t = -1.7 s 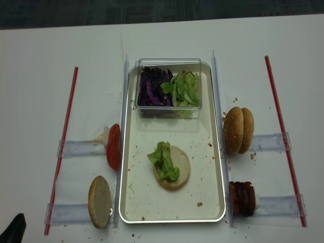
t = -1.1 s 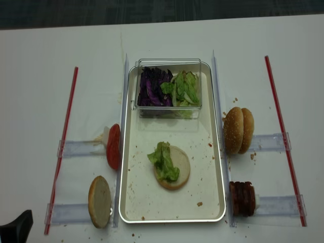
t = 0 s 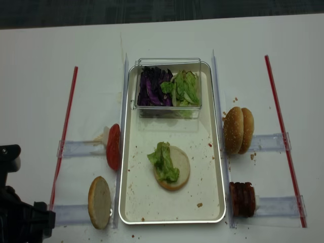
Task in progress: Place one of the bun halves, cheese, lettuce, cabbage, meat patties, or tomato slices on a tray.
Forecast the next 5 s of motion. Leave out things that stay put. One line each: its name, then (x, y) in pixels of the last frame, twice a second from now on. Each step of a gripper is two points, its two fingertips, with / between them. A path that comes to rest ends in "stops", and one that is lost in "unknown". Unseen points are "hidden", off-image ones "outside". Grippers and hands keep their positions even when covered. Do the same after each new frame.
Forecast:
robot's left gripper: outside/(29, 224) outside/(31, 198) (9, 159)/(40, 156) (17, 135)/(46, 133) (35, 137)/(63, 137) (92, 143)/(120, 148) (103, 140)/(130, 144) (111, 146)/(136, 149) (113, 143)/(138, 147) (115, 147)/(138, 150) (115, 146)/(130, 149)

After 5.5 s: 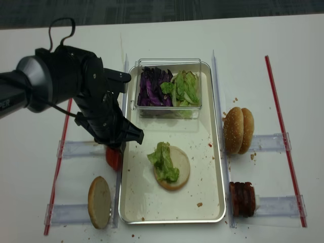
red tomato slices: (114, 148) (114, 148) (114, 143) (113, 134) (136, 130) (170, 130) (174, 132) (173, 142) (172, 154) (171, 162) (169, 162)
robot's left gripper: (118, 147)/(126, 149) (117, 147)/(121, 148) (117, 142)/(121, 143) (114, 128)/(119, 129) (122, 132)/(127, 133) (192, 127)/(196, 128) (195, 131)/(199, 131) (193, 150)/(196, 150) (190, 161)/(194, 161) (190, 160)/(193, 160) (185, 159)/(198, 159)

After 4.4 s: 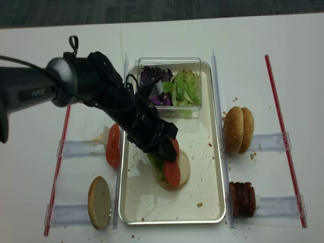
robot's left gripper: (190, 160)/(193, 160) (187, 159)/(196, 159) (182, 159)/(202, 158) (180, 157)/(203, 156) (167, 147)/(189, 144) (163, 138)/(185, 135) (165, 101)/(190, 100) (160, 91)/(186, 93) (111, 104)/(139, 111) (61, 108)/(92, 119) (21, 105)/(55, 109)

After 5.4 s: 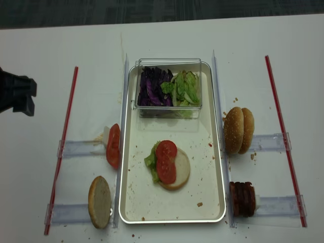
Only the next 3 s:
robot's left gripper: outside/(10, 110) outside/(7, 123) outside/(10, 185) outside/(2, 203) outside outside outside

